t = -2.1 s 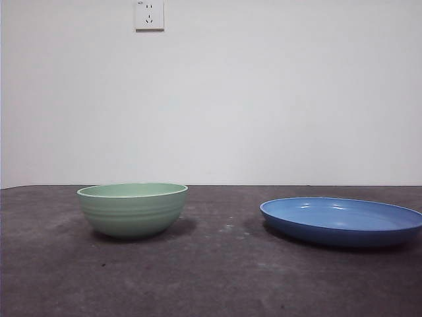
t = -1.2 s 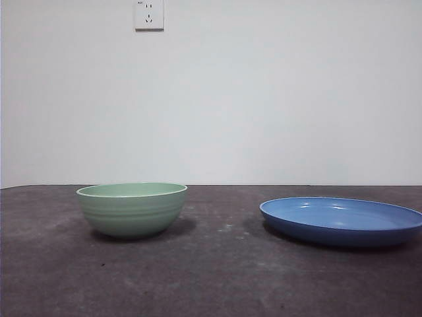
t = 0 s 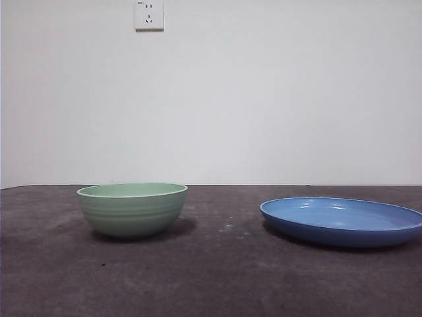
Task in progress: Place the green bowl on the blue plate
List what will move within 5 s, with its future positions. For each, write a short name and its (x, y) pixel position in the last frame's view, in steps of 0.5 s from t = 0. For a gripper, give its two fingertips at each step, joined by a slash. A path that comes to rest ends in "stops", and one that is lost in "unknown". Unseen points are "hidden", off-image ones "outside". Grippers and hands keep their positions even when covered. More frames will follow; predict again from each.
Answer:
green bowl: (132, 211) (132, 211) (132, 211) (132, 211) (132, 211) (132, 211) (132, 211) (132, 211) (132, 211) (131, 208) (171, 175)
left gripper: outside outside outside outside (37, 35)/(80, 17) (49, 99)/(93, 76) (66, 169)/(110, 159) (72, 202)/(116, 194) (81, 203)/(103, 200) (84, 199)/(97, 197) (124, 169)/(135, 167)

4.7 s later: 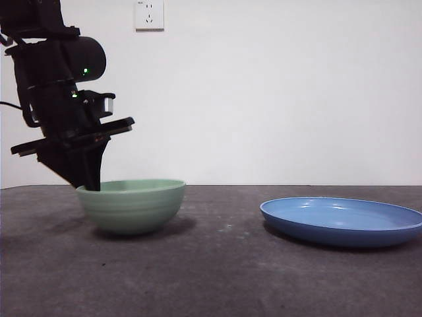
green bowl: (131, 207) (196, 154) (259, 121) (305, 161) (329, 194) (335, 203) (338, 206) stops
left gripper: (84, 197)/(97, 195) (149, 151)/(159, 149) (210, 123)/(219, 120) (256, 161)/(264, 158) (279, 190)/(287, 187) (278, 200)/(295, 194) (267, 180)/(296, 171) (239, 110)/(268, 99) (195, 23)/(225, 7) (162, 5)/(189, 0) (128, 26)/(151, 0)

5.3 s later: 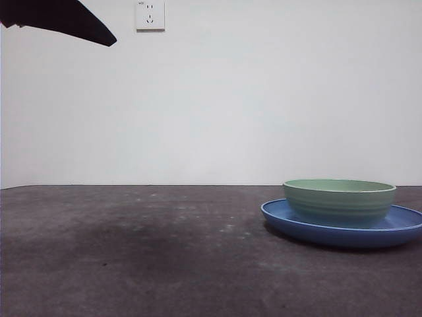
green bowl: (338, 206) (338, 206) (338, 206) (338, 206) (338, 206) (337, 204) (296, 179) (230, 142) (202, 203) (204, 207) (204, 207)
blue plate: (342, 222) (342, 222) (342, 222) (342, 222) (342, 222) (342, 221) (300, 198) (232, 161) (206, 222) (207, 225) (207, 225)
right gripper: outside outside outside (410, 161)/(421, 172) (398, 208)/(418, 217) (402, 216)/(412, 220) (361, 191)/(369, 194) (296, 156)/(301, 157) (272, 212)/(278, 214) (266, 210)/(285, 222) (292, 126)/(316, 138)

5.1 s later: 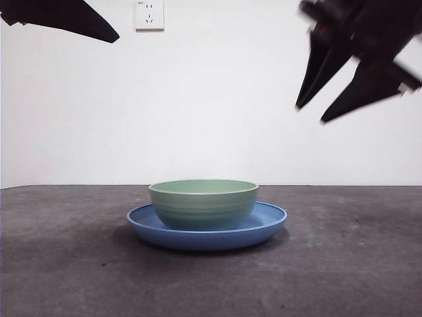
left gripper: (117, 40)/(136, 0) (117, 40)/(136, 0) (117, 40)/(136, 0) (122, 24)/(131, 8) (124, 19)/(129, 10) (125, 18)/(129, 10) outside outside outside outside outside
right gripper: (297, 108)/(322, 122) (338, 25)/(361, 53) (357, 3)/(376, 33) (366, 9)/(375, 21) (368, 12)/(374, 18) stops

